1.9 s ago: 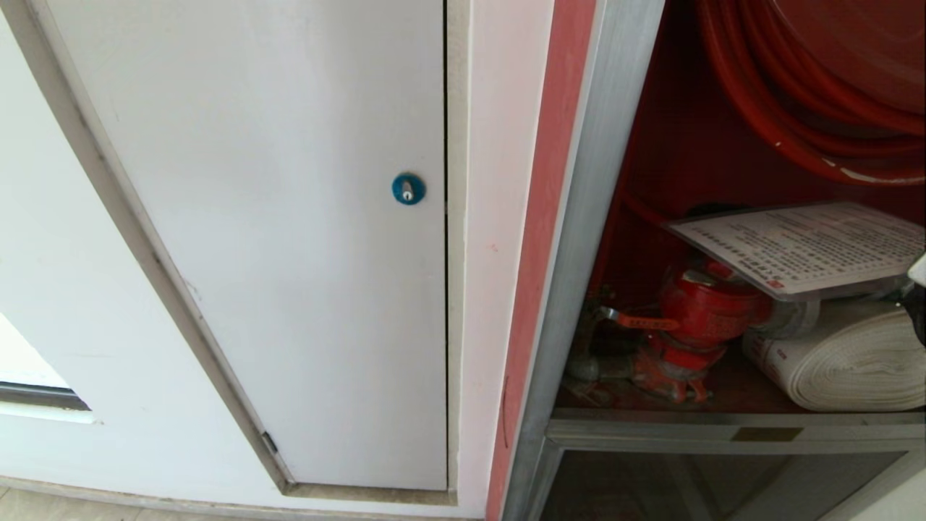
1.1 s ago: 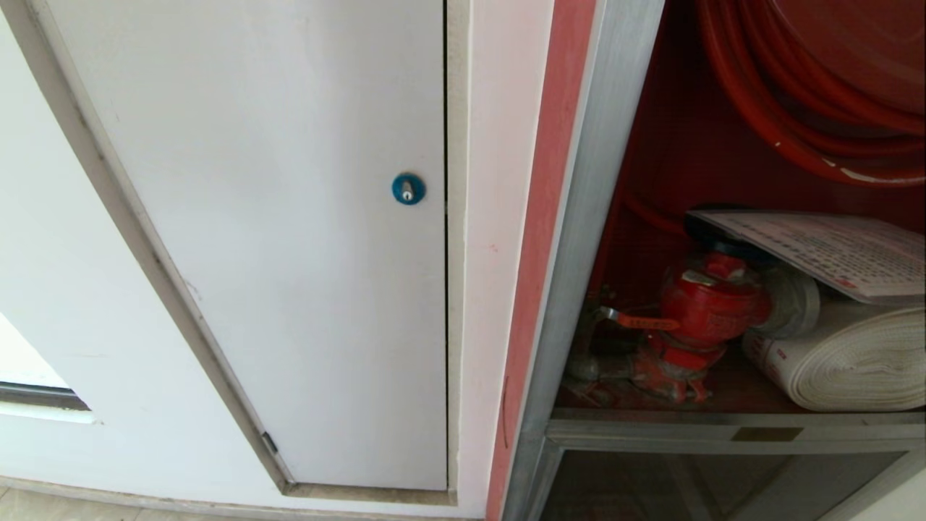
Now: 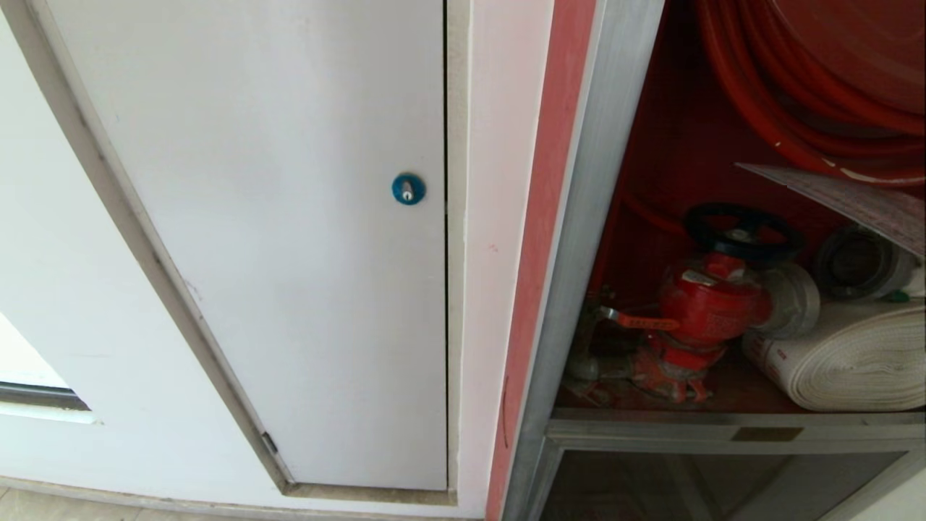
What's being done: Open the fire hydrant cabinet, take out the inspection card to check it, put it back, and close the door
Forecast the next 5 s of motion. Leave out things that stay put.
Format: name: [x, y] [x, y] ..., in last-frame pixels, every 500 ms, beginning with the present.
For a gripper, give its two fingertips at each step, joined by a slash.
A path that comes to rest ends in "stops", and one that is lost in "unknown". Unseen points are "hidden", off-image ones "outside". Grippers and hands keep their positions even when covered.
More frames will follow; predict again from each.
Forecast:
laminated inspection card: [877, 217] [906, 183] [920, 156] [922, 141] [921, 169] [920, 207] [910, 233] [912, 254] [920, 263] [923, 281] [920, 308]
black robot gripper: outside outside outside outside outside [893, 376]/[900, 369] [874, 401]/[883, 394] [877, 442]/[886, 432] [888, 465]/[897, 454] [896, 489]/[904, 479] outside

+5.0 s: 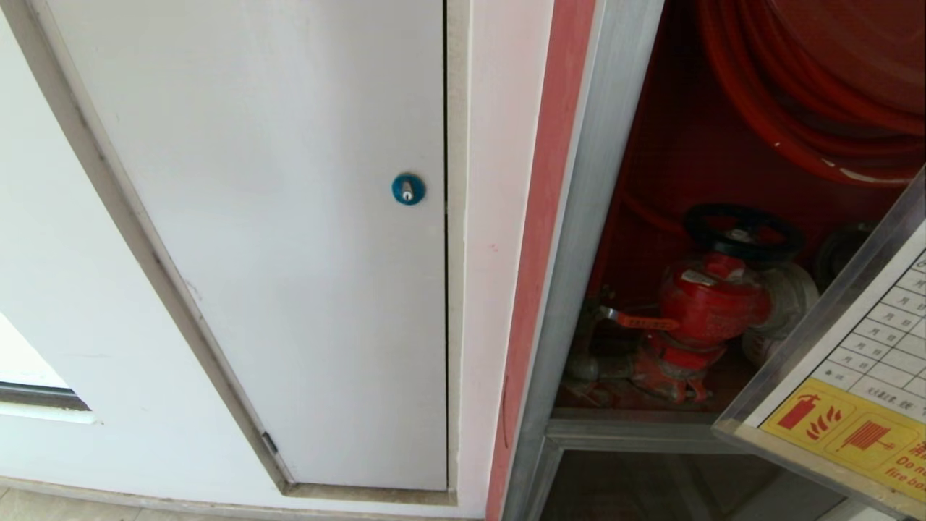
laminated inspection card: [920, 308] [889, 274] [833, 238] [758, 203] [691, 171] [636, 146] [596, 136] [582, 166] [575, 193] [614, 197] [652, 203]
black robot gripper: outside outside outside [708, 460]/[706, 448] [655, 436]/[652, 423] [613, 411]/[610, 398] [585, 400]/[582, 387] [579, 417]/[577, 405] [576, 432]/[575, 420] [603, 437]/[601, 425] [629, 443]/[627, 432]

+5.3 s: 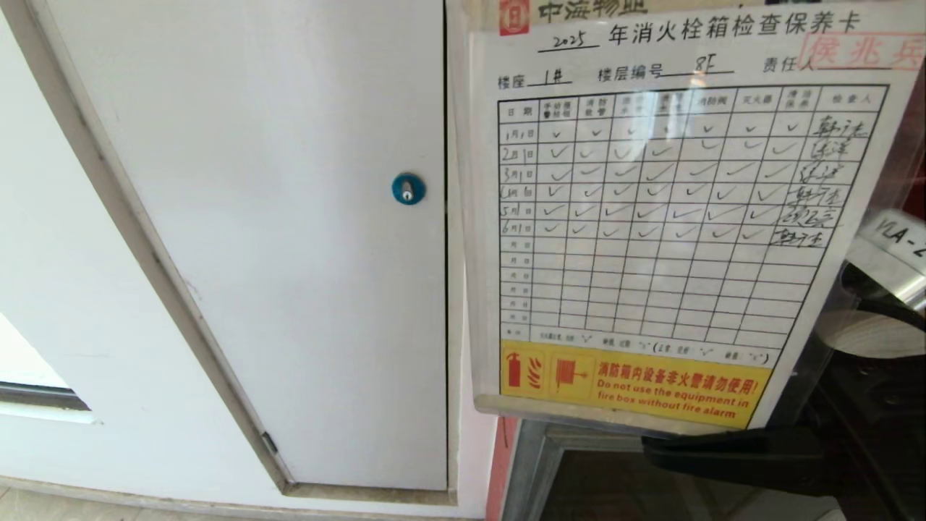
laminated inspection card: [673, 210] [732, 204] [780, 214] [820, 224] [838, 214] [853, 211] [865, 202] [878, 184] [893, 168] [877, 176] [848, 183]
black robot gripper: [644, 452]/[642, 439] [688, 445]/[688, 434] [725, 440]/[725, 428] [764, 433]/[766, 422] [791, 395]/[796, 385] [813, 375]/[819, 366] [834, 356]/[841, 348] [864, 334]/[871, 325] [904, 308]/[910, 301] outside outside

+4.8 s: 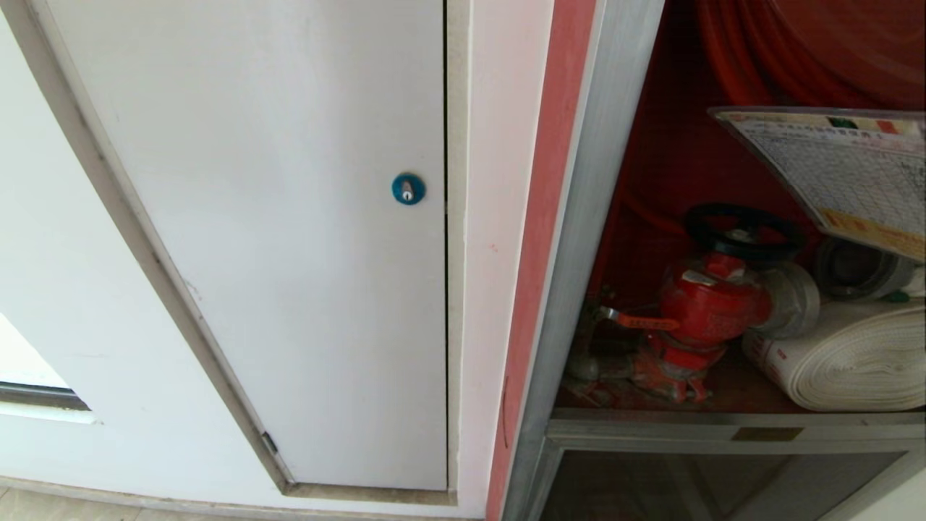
laminated inspection card: [864, 181] [824, 186] [789, 192] [781, 198] [776, 212] [772, 220] [772, 224] [774, 230] stops
black robot gripper: outside [890, 239]/[887, 247] [836, 224]/[833, 236] [829, 226]/[826, 237] [822, 237]/[820, 247] [815, 243]/[813, 253] [814, 246]/[813, 257] [813, 252]/[812, 262] [813, 247]/[808, 267] [819, 241]/[810, 276] [834, 248]/[821, 285]

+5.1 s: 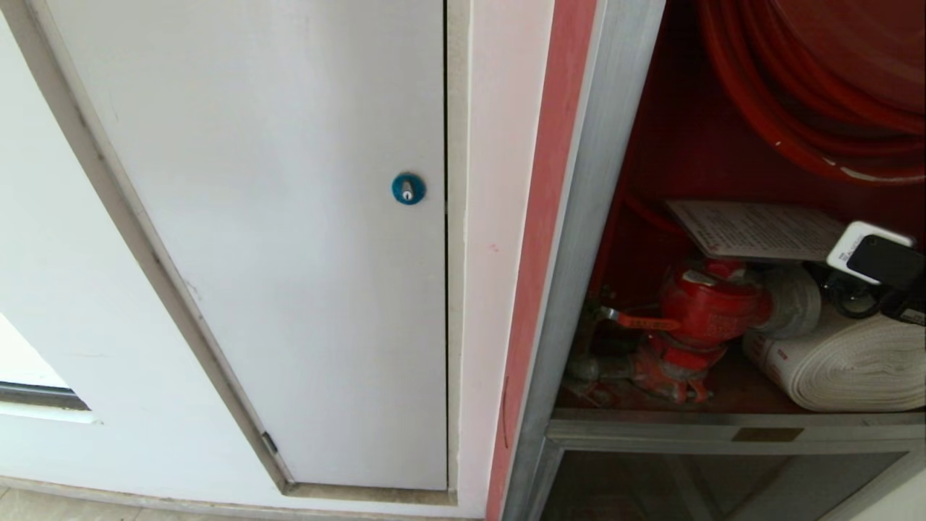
black robot gripper: [836, 249]/[823, 287] [880, 280]/[868, 320] outside outside outside outside outside outside outside outside outside

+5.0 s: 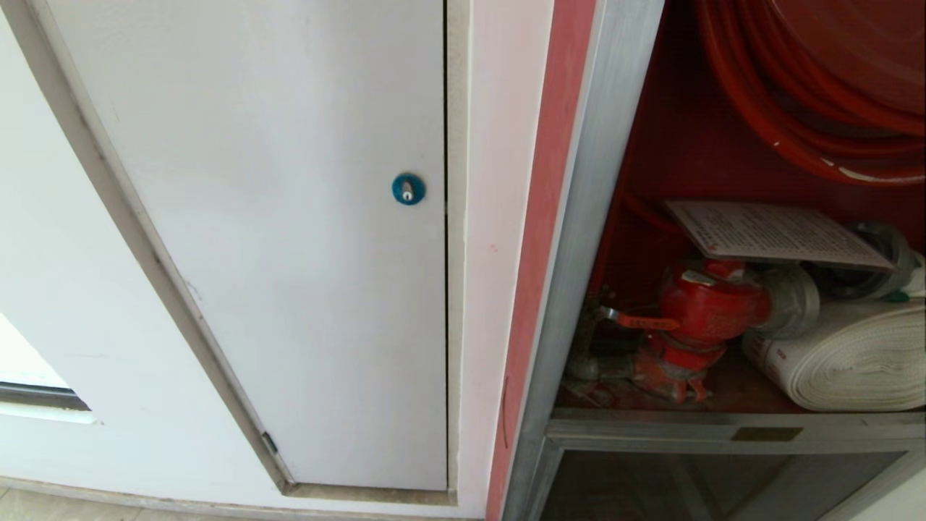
laminated inspection card: [774, 232] [774, 232] [774, 232] [774, 232] [774, 232] [774, 231] [774, 230] [728, 201] [686, 175] [659, 156] [646, 148]

